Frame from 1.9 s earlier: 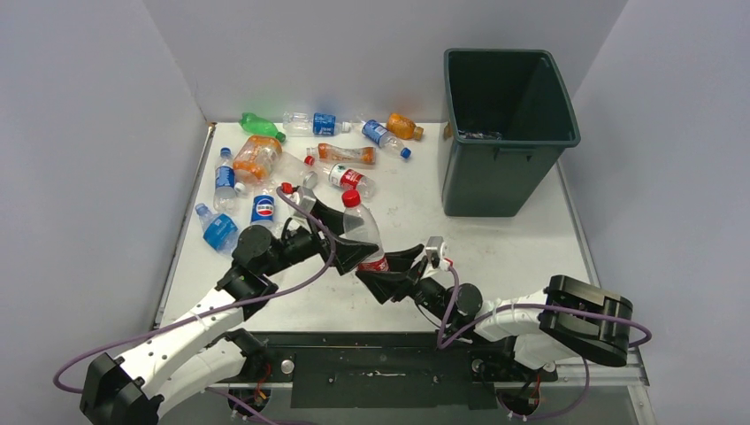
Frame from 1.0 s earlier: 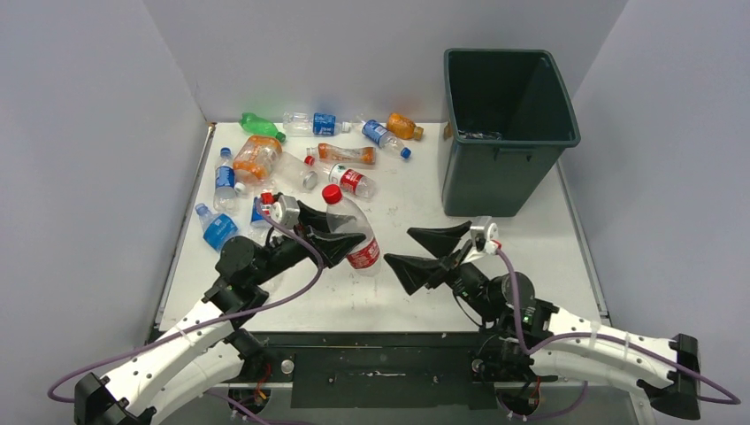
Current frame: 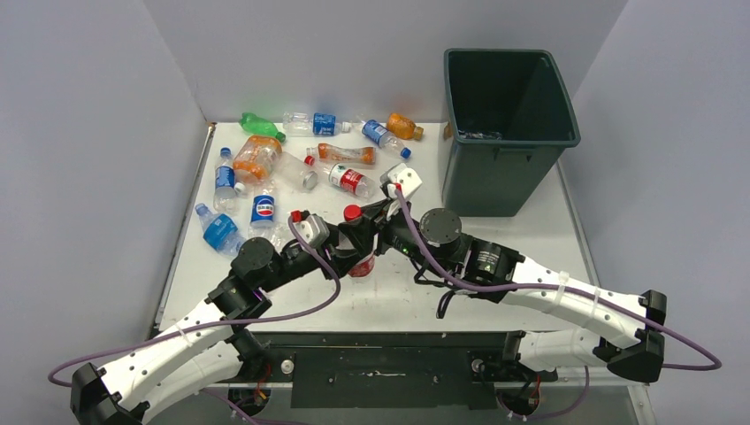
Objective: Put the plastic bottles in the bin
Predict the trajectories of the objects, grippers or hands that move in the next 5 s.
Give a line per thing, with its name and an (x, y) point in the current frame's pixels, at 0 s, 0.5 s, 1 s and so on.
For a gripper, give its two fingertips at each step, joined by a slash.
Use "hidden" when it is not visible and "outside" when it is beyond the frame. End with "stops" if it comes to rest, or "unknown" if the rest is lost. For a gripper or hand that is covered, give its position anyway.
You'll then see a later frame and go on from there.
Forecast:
red-capped bottle with red label: (359, 243) (384, 213) (478, 108) (531, 80) hidden (510, 134) stops
clear unlabelled bottle with blue-white cap: hidden hidden hidden hidden hidden hidden hidden hidden (287, 264) (304, 247) (321, 230)
robot's left gripper: (362, 234)/(370, 248) (350, 220)/(372, 253) (339, 210)/(365, 241) (337, 209)/(364, 238) (293, 201)/(332, 210) (262, 200)/(303, 199) (256, 233)/(291, 230) (265, 244)/(293, 242) (279, 237)/(293, 236) (310, 210)/(317, 205) (321, 210)/(324, 205)
robot's right gripper: (341, 223)/(357, 209) (357, 201)/(369, 193) (506, 59)/(526, 63) (545, 50)/(558, 59) (491, 32)/(536, 54) (376, 193)/(410, 183) (380, 247)/(409, 240) (377, 245)/(405, 237) (379, 250)/(407, 242) (356, 276)/(374, 261) (346, 265)/(365, 250)

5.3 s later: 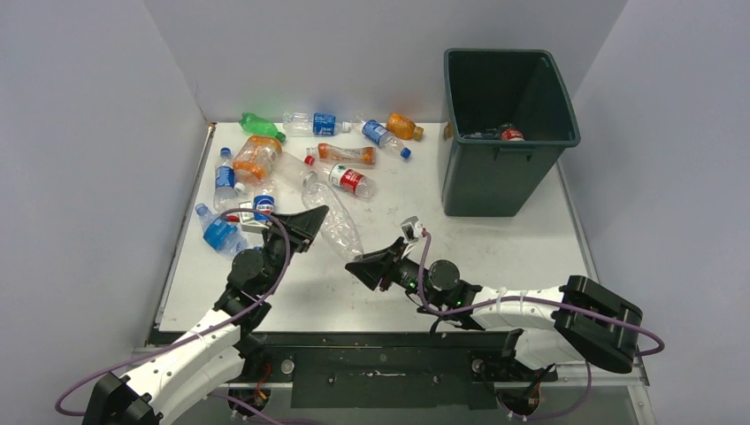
clear unlabelled bottle with blue-white cap: (333, 218) (360, 222) (386, 230) (382, 242) (377, 253) (378, 241) (363, 211) (360, 211) (386, 183) (513, 70) hidden
robot's left gripper: (323, 211)/(326, 207) (289, 187)/(320, 198) (344, 212)/(356, 255) (367, 224)/(363, 267) (371, 236)/(368, 260) (368, 231)/(376, 252) (367, 217)/(381, 232) (367, 218)/(381, 233) (350, 207)/(379, 236) (341, 203)/(374, 228) (328, 201)/(364, 218)
robot's right gripper: (349, 262)/(353, 257) (378, 248)/(386, 240) (413, 266)/(422, 258) (404, 278)/(411, 268) (401, 278)/(407, 266) (420, 247)/(444, 209) (374, 203)/(403, 181) (359, 187)/(377, 174) (384, 147)/(396, 140) (558, 16)/(574, 27) (561, 35)/(593, 69)

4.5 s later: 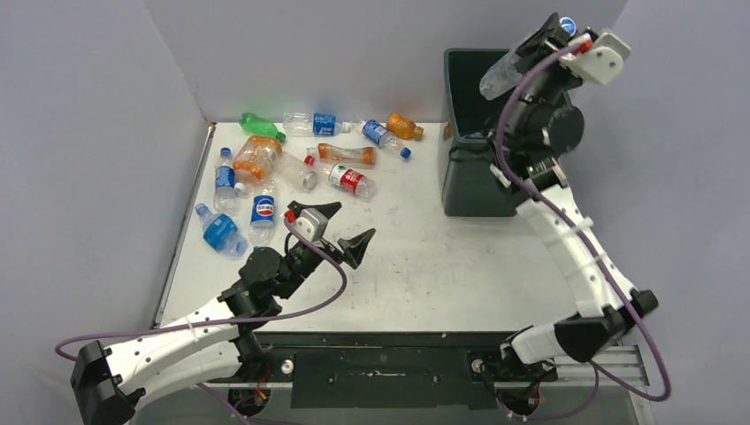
clear unlabelled bottle with blue-white cap: (521, 62) hidden hidden (498, 130) stops
Pepsi bottle with blue cap: (262, 215) (262, 215) (262, 215) (262, 215) (262, 215) (262, 215) (264, 215) (268, 208) (320, 207) (332, 202) (334, 205)
robot's left gripper: (341, 203)/(373, 227) (327, 201)/(364, 217) (301, 199)/(340, 204) (260, 186)/(299, 182) (246, 226)/(280, 219) (241, 224)/(273, 216) (254, 226)/(276, 222) (265, 219)/(278, 215) (329, 219)/(335, 215) (346, 216)/(348, 215) (349, 218)/(351, 217)
robot's right gripper: (560, 16)/(575, 28) (560, 34)/(592, 68) (478, 57)/(518, 75) (411, 203)/(441, 201) (393, 235)/(420, 232) (391, 237)/(417, 233) (392, 235)/(419, 231) (392, 238)/(419, 231) (361, 263)/(382, 244) (350, 257)/(370, 236) (348, 250)/(355, 243)

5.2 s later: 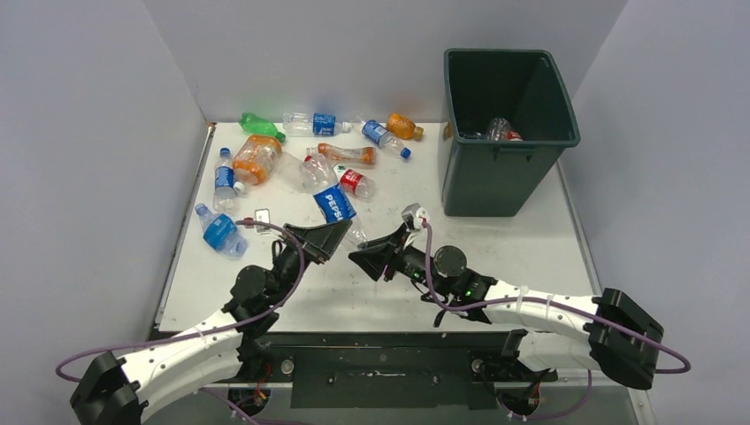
Pepsi bottle with blue cap: (335, 205) (363, 201) (370, 223) (366, 233) (367, 228) (358, 213) (363, 223) (363, 229) (376, 233) (445, 136) (515, 61)
robot's left gripper: (343, 220)/(349, 218) (292, 175)/(332, 203) (355, 211)/(353, 245) (368, 218)/(364, 231) (365, 216)/(368, 231) (362, 219)/(372, 233) (369, 234)/(376, 247) (369, 238)/(376, 251) (359, 224)/(379, 258) (345, 214)/(371, 245) (331, 206)/(362, 233)
robot's right gripper: (351, 252)/(358, 245) (388, 234)/(398, 225) (402, 265)/(411, 257) (398, 271)/(407, 262) (402, 247)/(427, 216) (396, 209)/(424, 182) (360, 199)/(387, 175) (344, 194)/(359, 180) (359, 190)/(369, 182) (531, 38)/(550, 44) (553, 24)/(566, 34)

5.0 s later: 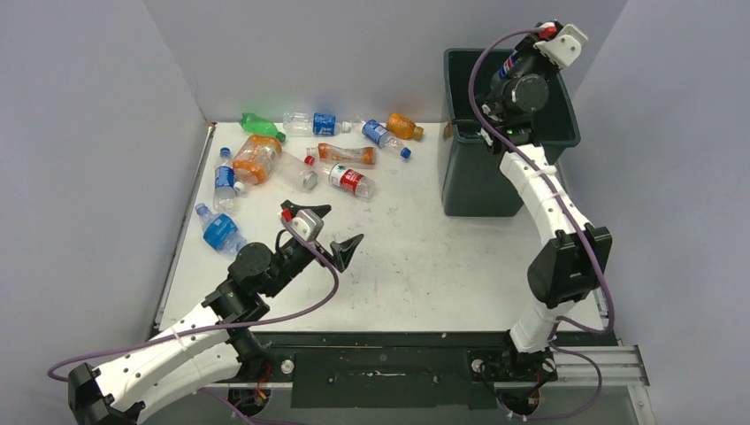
red-capped bottle with red and white label: (342, 177) (342, 177) (342, 177) (342, 177) (341, 177) (337, 177) (347, 185) (370, 178) (387, 192) (377, 204) (370, 206)
robot's left gripper: (331, 206)/(362, 233) (323, 203)/(357, 226) (276, 197)/(318, 203) (253, 196)/(297, 197) (264, 194)/(308, 199) (267, 194)/(310, 200) (266, 194)/(309, 200) (275, 191)/(315, 197) (353, 201)/(374, 220) (372, 206)/(387, 223) (376, 212)/(381, 219)
robot's right gripper: (553, 24)/(566, 34) outside/(527, 12) (394, 144)/(429, 138) (347, 207)/(374, 194) (345, 179)/(370, 165) (338, 200)/(361, 186) (349, 212)/(364, 201) (377, 213)/(395, 202) (387, 230)/(399, 217) (379, 244)/(386, 227) (370, 253)/(384, 227)

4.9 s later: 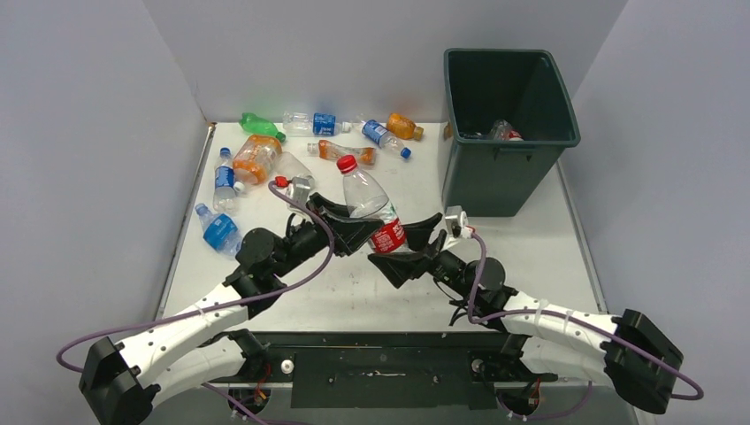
red-capped bottle with red and white label: (373, 207) (354, 200) (352, 210) (352, 213) (373, 189) (487, 106) (553, 82) (548, 96) hidden hidden hidden
robot's left gripper: (377, 212)/(382, 219) (350, 195)/(360, 207) (350, 211)/(359, 223) (349, 215)/(358, 226) (335, 204)/(363, 237) (331, 203)/(360, 233) (325, 199)/(357, 226) (318, 198)/(352, 221) (308, 197)/(344, 217) (292, 196)/(332, 209) (268, 198)/(308, 198)
robot's right gripper: (370, 253)/(384, 227) (386, 218)/(412, 186) (356, 200)/(386, 173) (349, 189)/(360, 179) (363, 171)/(375, 162) (519, 69)/(537, 73) (588, 55)/(601, 66) (570, 75)/(582, 85) (550, 62)/(580, 84) (473, 46)/(513, 57) (381, 197)/(410, 188)

